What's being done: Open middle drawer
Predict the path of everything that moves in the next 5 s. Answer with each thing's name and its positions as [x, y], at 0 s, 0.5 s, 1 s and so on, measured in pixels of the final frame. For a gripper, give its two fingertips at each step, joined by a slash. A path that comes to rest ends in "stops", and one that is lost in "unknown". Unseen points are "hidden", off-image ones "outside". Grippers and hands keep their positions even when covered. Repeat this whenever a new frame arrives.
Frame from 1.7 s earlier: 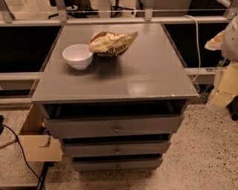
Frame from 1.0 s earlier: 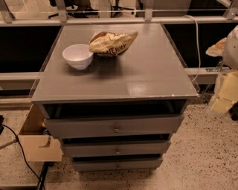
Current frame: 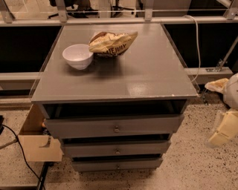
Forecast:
robot gripper: [205, 86]/[208, 144] [202, 95]/[204, 153] [201, 106]/[203, 165] [199, 119]/[201, 178] [194, 135]/[196, 189] [190, 141]/[192, 189] [186, 146]/[189, 189] [181, 151]/[185, 189] [178, 155]/[182, 189] [174, 157]/[178, 189] [168, 157]/[173, 189]

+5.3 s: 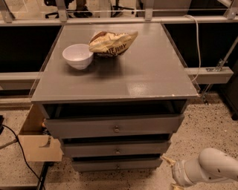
robot gripper: [161, 157]/[169, 189] [155, 154]/[165, 189] [150, 150]/[160, 189] [148, 147]/[158, 186] [147, 143]/[156, 181] [146, 140]/[155, 178] [147, 140]/[156, 180] [147, 139]/[155, 179] [146, 138]/[153, 178] [145, 136]/[150, 176] [145, 135]/[149, 173]

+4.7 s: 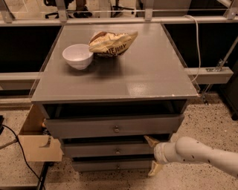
robot gripper: [144, 136]/[149, 175] [145, 135]/[149, 172] [146, 134]/[149, 170] [146, 134]/[150, 169] [146, 134]/[150, 169] [146, 135]/[150, 170] [147, 135]/[152, 172] [148, 136]/[153, 174] [149, 137]/[155, 175] [150, 138]/[157, 176] [150, 139]/[158, 178]

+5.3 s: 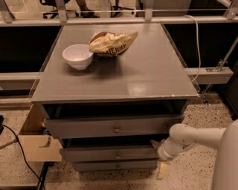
grey wooden drawer with knob: [117, 149] [117, 151] [117, 151] [117, 151] [117, 152] [117, 152] [117, 153] [117, 155] [117, 160] stops
robot gripper: [151, 140]/[159, 179] [151, 143]/[161, 182] [152, 144]/[163, 184] [152, 145]/[164, 186] [152, 146]/[165, 187] [153, 147]/[166, 188] [153, 149]/[167, 189] [155, 155]/[171, 189] [158, 165]/[178, 189] [158, 167]/[176, 189] [158, 167]/[171, 189]

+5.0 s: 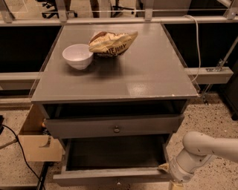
grey wooden drawer with knob: [117, 161] [117, 163] [117, 165] stops
robot gripper: [158, 167]/[171, 189] [158, 171]/[166, 186] [157, 175]/[161, 182] [157, 176]/[158, 179] [154, 172]/[156, 177] [154, 172]/[156, 177] [153, 171]/[155, 176] [150, 168]/[152, 172] [148, 167]/[150, 171] [148, 167]/[150, 172] [147, 166]/[149, 174]

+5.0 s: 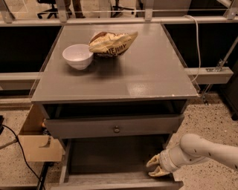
robot gripper: [147, 166]/[149, 174] [145, 154]/[151, 177] [146, 149]/[151, 177] [146, 157]/[151, 178] [147, 166]/[149, 174] [148, 168]/[149, 172] [147, 168]/[149, 172] [147, 170]/[149, 174] [147, 172]/[149, 176] stops

